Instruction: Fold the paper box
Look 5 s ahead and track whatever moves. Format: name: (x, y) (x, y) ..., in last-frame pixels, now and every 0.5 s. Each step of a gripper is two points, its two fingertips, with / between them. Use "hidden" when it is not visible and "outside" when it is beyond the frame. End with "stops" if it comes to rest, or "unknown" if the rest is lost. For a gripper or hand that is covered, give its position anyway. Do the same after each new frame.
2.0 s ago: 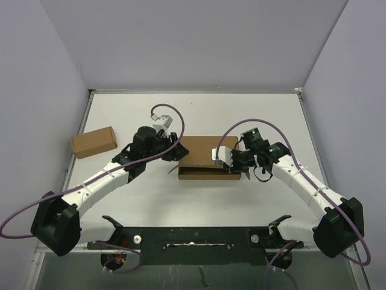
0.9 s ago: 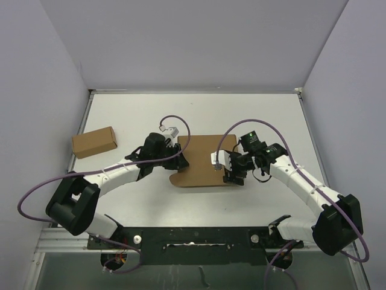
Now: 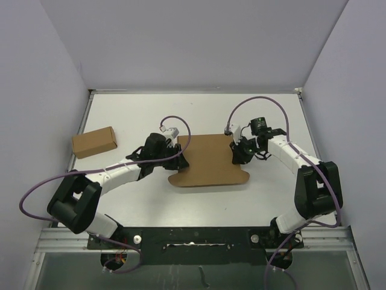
large brown cardboard box with flap: (209, 161) (209, 160) (209, 160) (210, 160) (212, 161) (213, 160) (213, 160) (211, 158) (208, 155) (202, 151) (199, 148)
robot's left gripper: (183, 164)/(188, 165) (178, 153)/(189, 155) (167, 159)/(180, 158) (167, 162)/(178, 157) (171, 163)/(181, 156) (177, 166)/(186, 158) (185, 167)/(190, 160) (184, 165)/(189, 159) (181, 163)/(185, 155) (179, 162)/(183, 152) (177, 160)/(180, 149)
robot's right gripper: (233, 162)/(234, 161) (238, 150)/(245, 143) (235, 154)/(241, 153) (237, 156)/(239, 158) (239, 156)/(240, 157) (240, 156)/(241, 158) (241, 156)/(242, 158) (242, 155)/(247, 157) (243, 148)/(250, 137) (221, 169)/(219, 145) (217, 172)/(213, 150)

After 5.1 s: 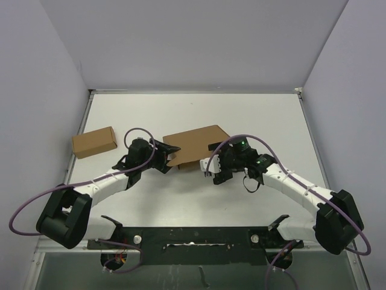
large brown cardboard box with flap: (198, 147) (198, 146) (198, 146) (196, 142) (202, 127) (218, 119) (215, 133) (212, 146) (210, 155) (211, 157) (212, 158)
robot's left gripper: (176, 160)/(179, 149) (176, 160)/(178, 148) (176, 160)/(178, 147) (173, 158)/(177, 139) (157, 150)/(166, 138) (159, 154)/(170, 151) (164, 155)/(175, 155) (169, 158)/(180, 156) (170, 159)/(183, 156) (167, 158)/(183, 158) (172, 157)/(187, 156)
robot's right gripper: (215, 170)/(212, 148) (212, 162)/(211, 144) (211, 157)/(211, 144) (212, 155)/(213, 141) (220, 141)/(225, 128) (229, 132)/(235, 124) (228, 138)/(231, 136) (224, 148)/(225, 150) (221, 153)/(224, 158) (225, 158)/(234, 161) (241, 152)/(243, 151)

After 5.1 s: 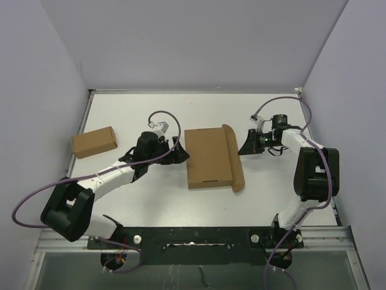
large brown cardboard box with flap: (212, 158) (205, 158) stops
robot's left gripper: (173, 157)/(189, 156) (181, 155)/(192, 154) (172, 154)/(188, 154) (163, 147)/(179, 149) (164, 155)/(178, 154) (169, 160)/(183, 160) (171, 165)/(185, 164) (172, 166)/(186, 165) (172, 167)/(185, 167) (174, 166)/(185, 165) (174, 165)/(185, 165)
robot's right gripper: (238, 154)/(239, 154) (223, 162)/(223, 162) (227, 159)/(229, 159) (234, 159)/(237, 149) (232, 186)/(229, 166) (231, 199)/(223, 183) (228, 199)/(222, 189) (226, 196)/(222, 190) (225, 195)/(223, 191) (225, 191)/(224, 189) (224, 186)/(224, 184)

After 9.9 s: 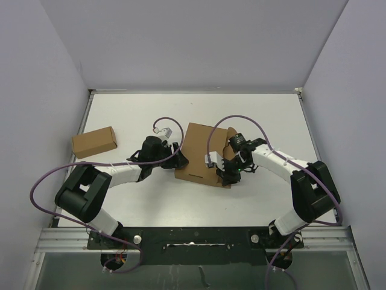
robot's left gripper: (178, 162)/(188, 162) (178, 162)/(188, 162) (179, 162)/(188, 162) (179, 162)/(188, 162) (179, 162)/(188, 162) (179, 162)/(188, 162) (179, 162)/(188, 162) (180, 162)/(189, 162) (177, 161)/(189, 161) (172, 155)/(178, 155) (175, 181)/(177, 181)
robot's right gripper: (222, 185)/(222, 184) (224, 184)/(223, 183) (223, 184)/(223, 183) (223, 184)/(223, 183) (223, 185)/(223, 184) (223, 185)/(223, 184) (221, 185)/(221, 184) (219, 184)/(219, 183) (224, 176)/(224, 172) (241, 146)/(241, 145) (235, 126)/(236, 125)

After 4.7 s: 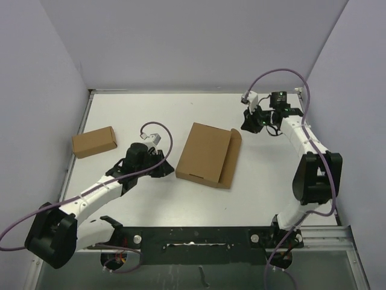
large brown cardboard box with flap: (208, 156) (208, 156) (214, 161) (221, 165) (224, 164) (227, 162) (226, 161) (209, 161) (196, 159) stops
robot's left gripper: (172, 169)/(174, 169) (177, 183)/(179, 183) (178, 171)/(181, 171) (182, 153)/(186, 152) (192, 137)/(196, 137) (168, 144)/(180, 144) (164, 160)/(175, 158) (165, 164)/(175, 163) (164, 160)/(173, 161) (169, 170)/(180, 168) (177, 163)/(187, 161)
robot's right gripper: (241, 128)/(242, 127) (231, 129)/(231, 128) (235, 141)/(235, 140) (239, 161)/(239, 160) (258, 155)/(259, 154) (264, 160)/(265, 159) (261, 167)/(261, 166) (243, 172)/(243, 172) (214, 173)/(214, 172) (227, 141)/(234, 133) (224, 149)/(228, 147)

